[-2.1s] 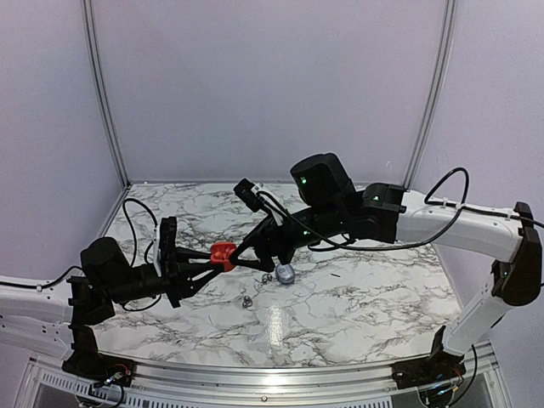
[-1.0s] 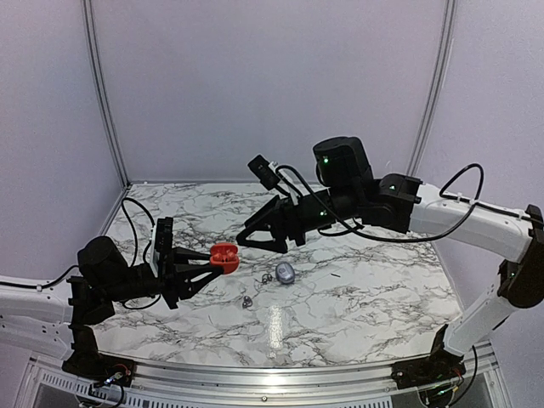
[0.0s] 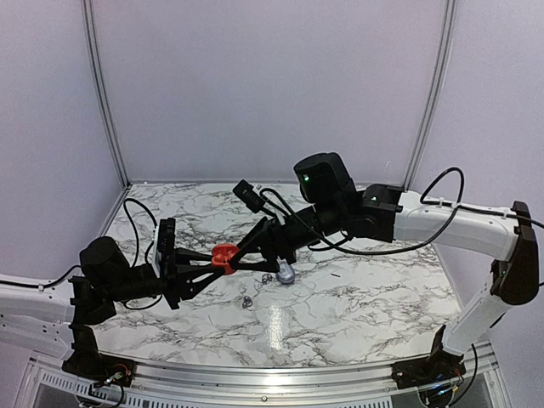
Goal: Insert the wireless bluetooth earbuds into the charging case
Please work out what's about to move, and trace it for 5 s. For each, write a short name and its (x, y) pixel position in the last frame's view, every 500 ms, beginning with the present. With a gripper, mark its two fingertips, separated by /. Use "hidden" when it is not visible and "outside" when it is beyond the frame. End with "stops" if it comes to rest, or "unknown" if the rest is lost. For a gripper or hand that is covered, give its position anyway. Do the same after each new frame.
robot's right gripper: (231, 265)/(238, 250) (239, 247)/(244, 234) (237, 253)/(244, 240) (236, 256)/(242, 244) (237, 257)/(245, 242) (242, 247)/(246, 230) (236, 261)/(237, 244) (234, 266)/(234, 249) (234, 267)/(233, 251) (235, 270)/(233, 254) (232, 264)/(232, 253)

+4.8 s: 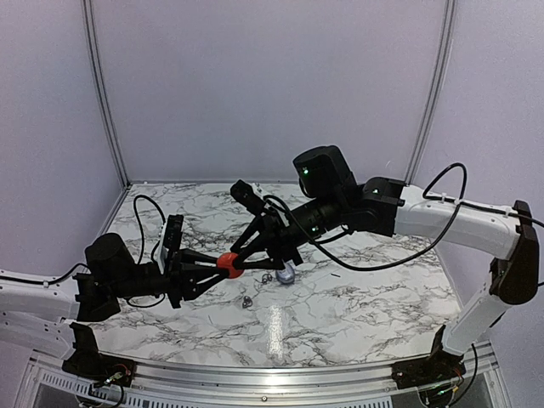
red charging case: (230, 264) (228, 256) (219, 233) (213, 240) (208, 246) (208, 248) (207, 250) (207, 251) (207, 251) (207, 251) hidden
robot's left gripper: (226, 262)/(227, 269) (223, 255)/(225, 260) (215, 235)/(218, 237) (199, 236)/(203, 234) (204, 248)/(208, 245) (204, 252)/(209, 249) (192, 253)/(206, 243) (171, 230)/(193, 215) (152, 219)/(177, 206) (155, 222)/(180, 212) (169, 230)/(189, 224)
robot's right gripper: (234, 268)/(232, 255) (231, 269)/(231, 248) (247, 272)/(252, 232) (290, 217)/(313, 196) (295, 234)/(317, 220) (293, 251)/(313, 239) (293, 262)/(311, 252) (283, 270)/(299, 259) (282, 280)/(298, 268) (285, 275)/(297, 264) (287, 263)/(297, 251)

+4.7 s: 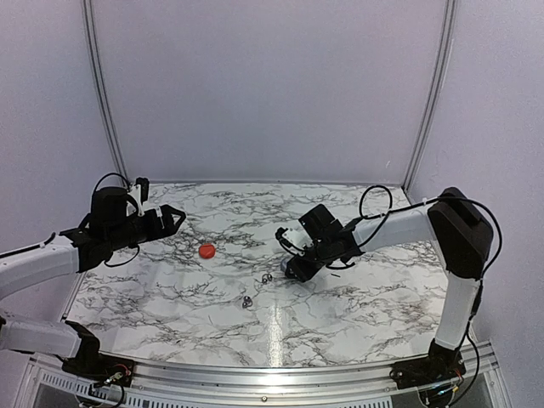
purple-grey charging case: (289, 267) (277, 270) (264, 273) (260, 273) hidden hidden hidden (247, 260) (239, 263) stops
robot's left gripper: (159, 223)/(183, 215) (186, 235)/(202, 233) (227, 259)/(235, 262) (250, 269)/(255, 273) (256, 267)/(260, 270) (259, 268)/(262, 270) (259, 266)/(261, 268) (244, 261)/(245, 268) (239, 264)/(239, 275) stops
robot's right gripper: (288, 274)/(298, 264) (277, 262)/(286, 247) (262, 281)/(268, 260) (259, 282)/(265, 259) (260, 279)/(266, 257) (260, 279)/(266, 257) (260, 276)/(267, 254) (261, 263)/(271, 231) (250, 275)/(251, 255) (248, 281)/(248, 266) (246, 280)/(246, 265)

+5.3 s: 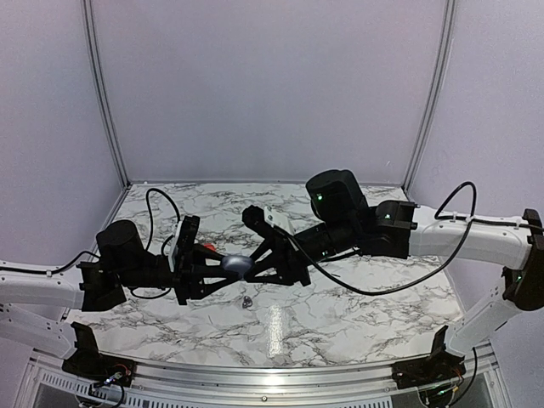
purple-grey charging case: (238, 267) (238, 266) (238, 265) (238, 263) (238, 264) (233, 263) (223, 260) (209, 261) (199, 261) stops
robot's left gripper: (237, 263)/(237, 276) (236, 260)/(237, 275) (236, 258)/(238, 274) (236, 262)/(237, 273) (236, 264)/(237, 275) (235, 269)/(236, 280) (222, 265)/(225, 273) (198, 265)/(202, 272) stops
robot's right gripper: (246, 278)/(245, 267) (245, 277)/(246, 266) (245, 276)/(246, 264) (245, 279)/(246, 260) (245, 273)/(247, 252) (254, 246)/(260, 230) (272, 238)/(280, 224) (262, 295)/(267, 285) (256, 303)/(261, 298) (244, 302)/(248, 297) (237, 305)/(241, 301)

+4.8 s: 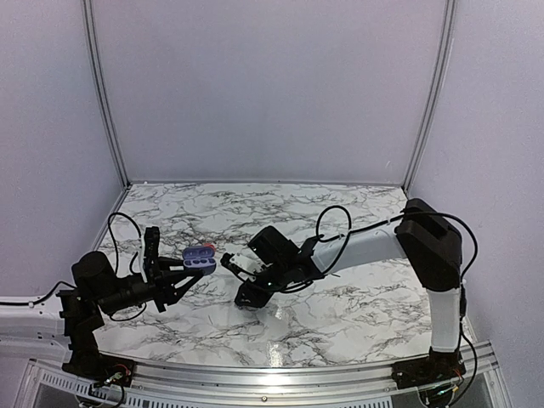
purple-grey charging case: (199, 261) (199, 261) (204, 270) (211, 278) (221, 286) (226, 293) (227, 297) (226, 302) (228, 307) stops
silver earbud: (245, 302) hidden (251, 276) (250, 259) (223, 274) (220, 291) hidden hidden hidden hidden hidden
robot's left gripper: (197, 265)/(201, 272) (197, 265)/(201, 273) (198, 267)/(201, 275) (208, 285)/(210, 297) (219, 288)/(220, 301) (224, 294)/(224, 307) (225, 298)/(225, 311) (225, 302)/(224, 315) (226, 313)/(224, 325) (229, 310)/(227, 322) (231, 317)/(228, 329)
robot's right gripper: (237, 303)/(241, 298) (238, 304)/(239, 302) (248, 296)/(248, 295) (265, 245)/(266, 243) (225, 275)/(225, 273) (221, 292)/(221, 290) (220, 295)/(220, 293) (221, 296)/(221, 294) (223, 315)/(223, 313) (229, 322)/(228, 320) (231, 316)/(231, 314)

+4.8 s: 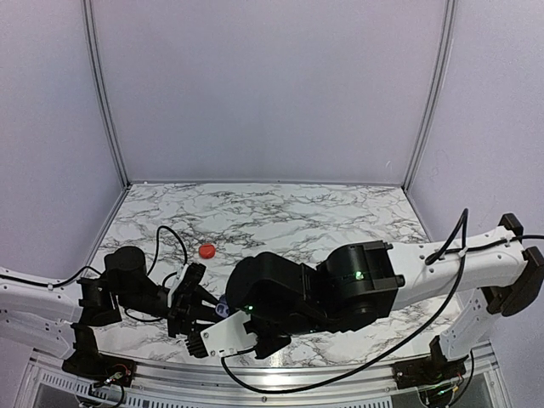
purple-grey charging case: (230, 308) (232, 312) (234, 316) (235, 319) (235, 320) (235, 321) (235, 320) (235, 312) (235, 303) (234, 299) (232, 297)
robot's left gripper: (231, 313)/(229, 325) (231, 322)/(227, 334) (235, 322)/(230, 334) (235, 326)/(231, 338) (235, 326)/(231, 338) (235, 327)/(231, 339) (236, 325)/(232, 337) (236, 318)/(233, 330) (234, 304)/(233, 317) (233, 297)/(232, 310) (232, 295)/(232, 308)
robot's right gripper: (229, 323)/(229, 321) (236, 303)/(236, 301) (232, 314)/(232, 312) (232, 322)/(231, 320) (232, 320)/(231, 318) (231, 322)/(229, 319) (233, 328)/(226, 313) (236, 320)/(230, 299) (239, 287)/(239, 271) (232, 295)/(233, 281) (232, 297)/(232, 284)

